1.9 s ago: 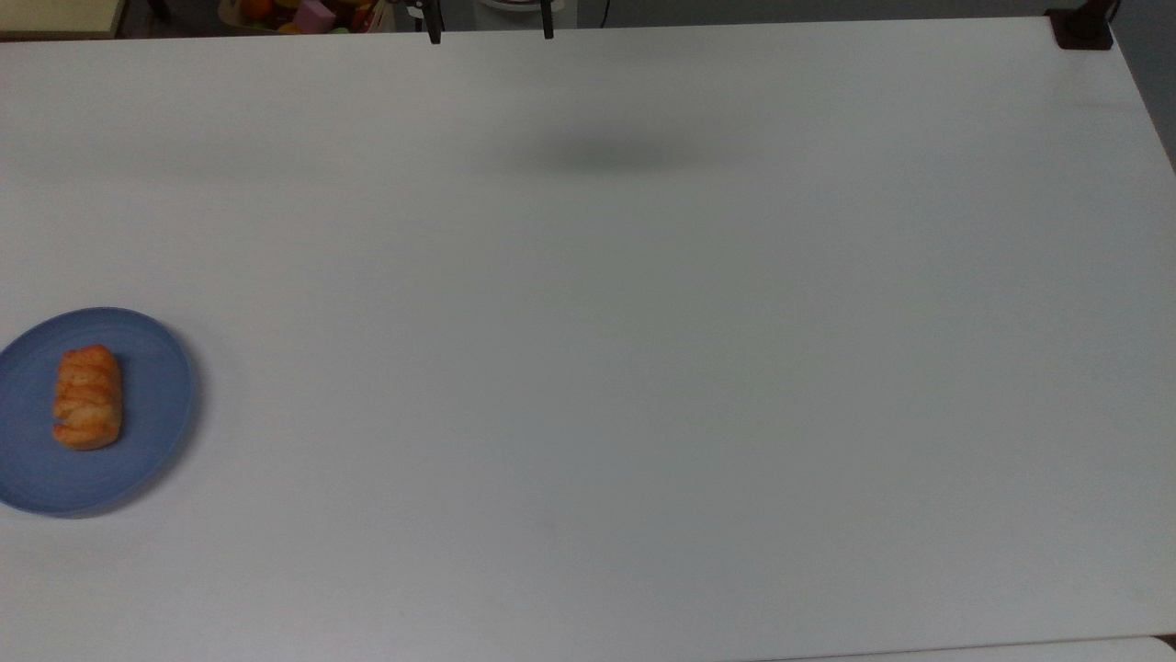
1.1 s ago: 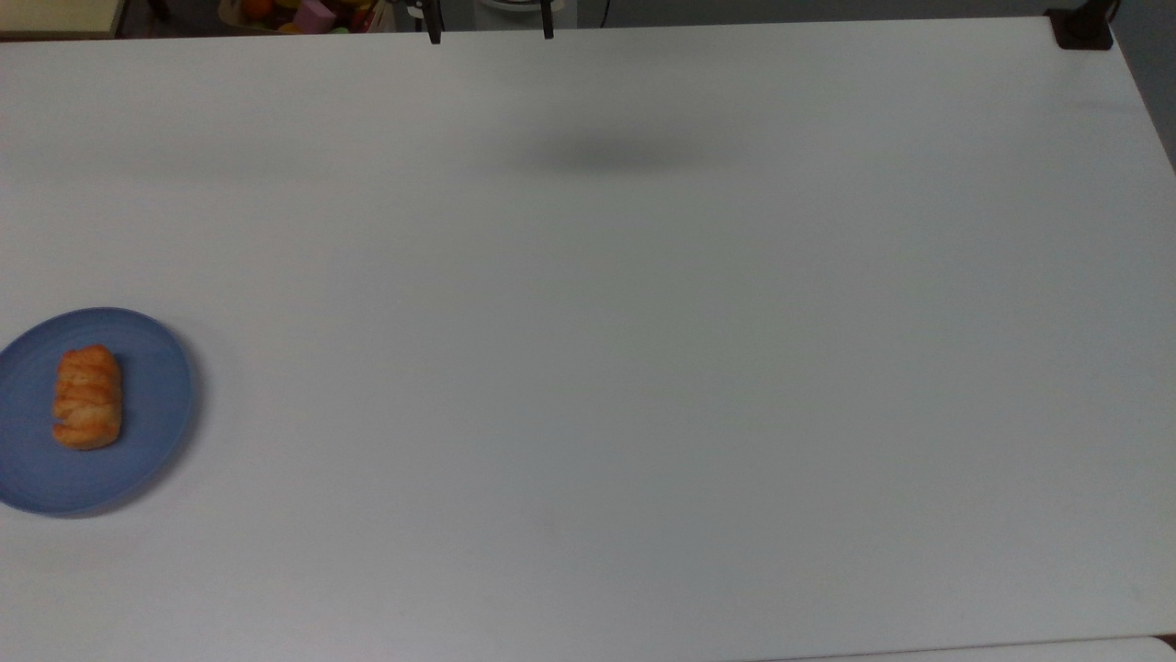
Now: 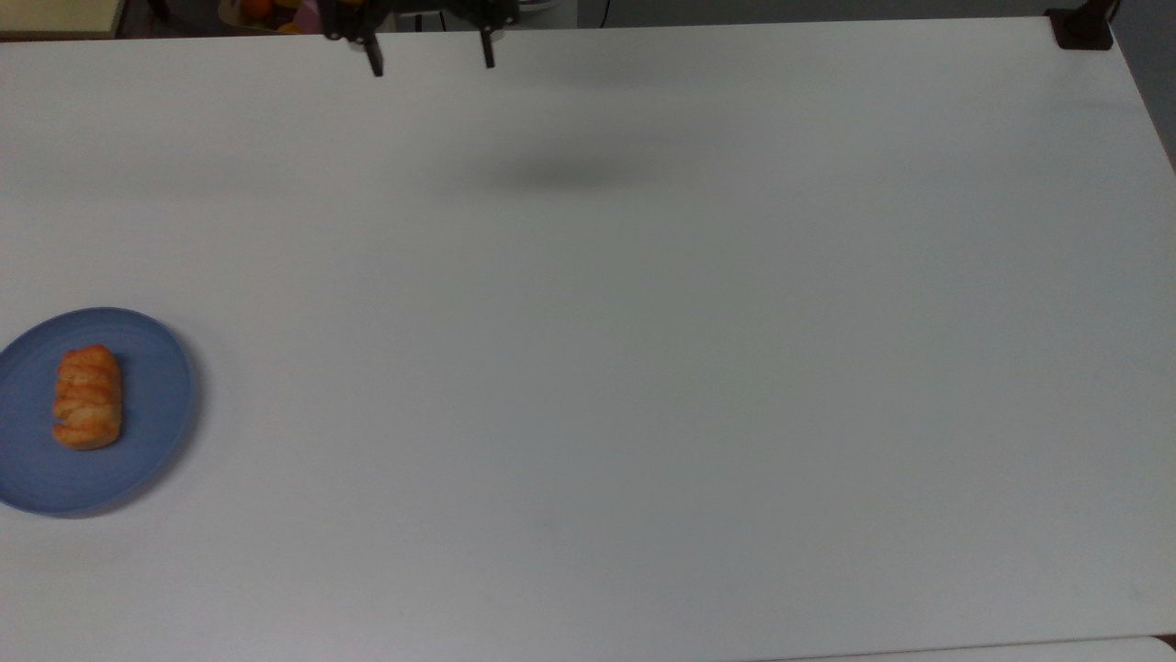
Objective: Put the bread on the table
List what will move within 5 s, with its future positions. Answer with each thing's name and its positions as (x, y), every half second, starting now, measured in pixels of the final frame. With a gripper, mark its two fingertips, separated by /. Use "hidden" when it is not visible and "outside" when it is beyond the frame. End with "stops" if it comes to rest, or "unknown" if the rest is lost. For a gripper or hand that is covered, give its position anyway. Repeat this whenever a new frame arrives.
golden bread pastry: (88, 397) (88, 397) (88, 397) (88, 397) (88, 397) (88, 397) (88, 397) (88, 400) (75, 396) (48, 369) (101, 314)
gripper: (382, 75)/(483, 69) (244, 140)/(346, 138) (125, 226)/(229, 229) (24, 289)/(125, 302) (34, 348)/(128, 362) (30, 378)/(120, 394) (42, 385)/(127, 400) (66, 397)/(118, 406) (65, 398)/(113, 406) (21, 377)/(74, 386) (69, 305)/(128, 311)

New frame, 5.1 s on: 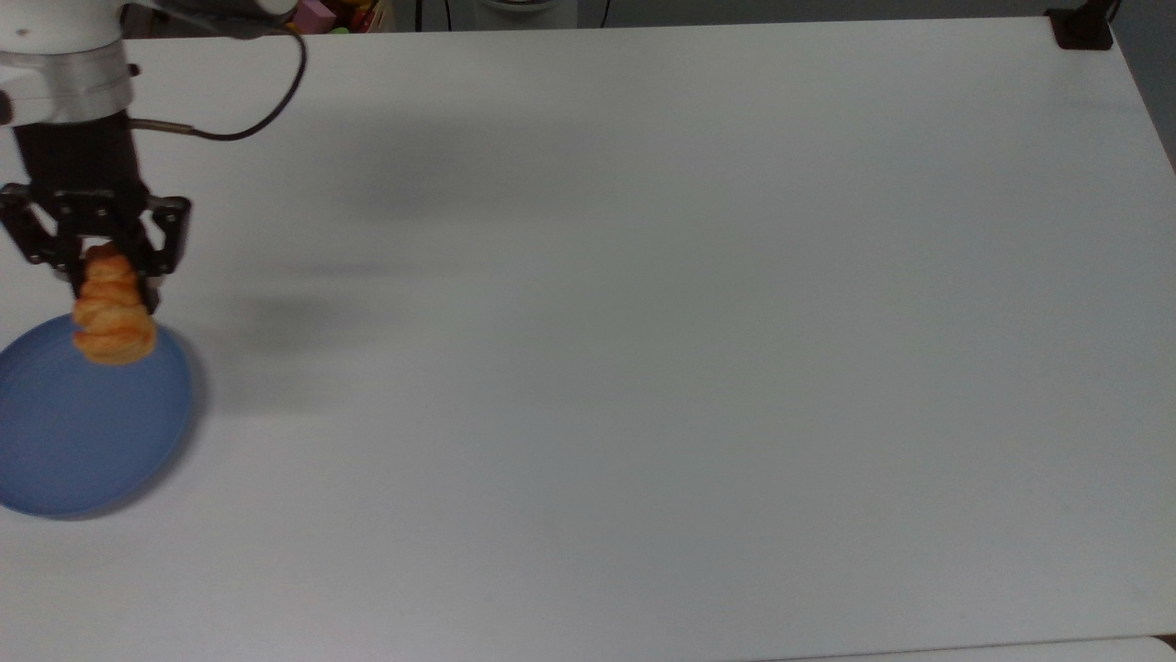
golden bread pastry: (114, 307) (299, 249) (506, 246) (670, 267) (743, 310) (776, 351) stops
gripper: (90, 302)/(149, 308) (279, 244)/(335, 244) (477, 251)/(531, 252) (655, 261)/(706, 262) (736, 329)/(783, 328) (755, 365)/(799, 366) (752, 372)/(817, 374) (731, 335)/(816, 344) (666, 154)/(761, 180) outside/(645, 10) outside

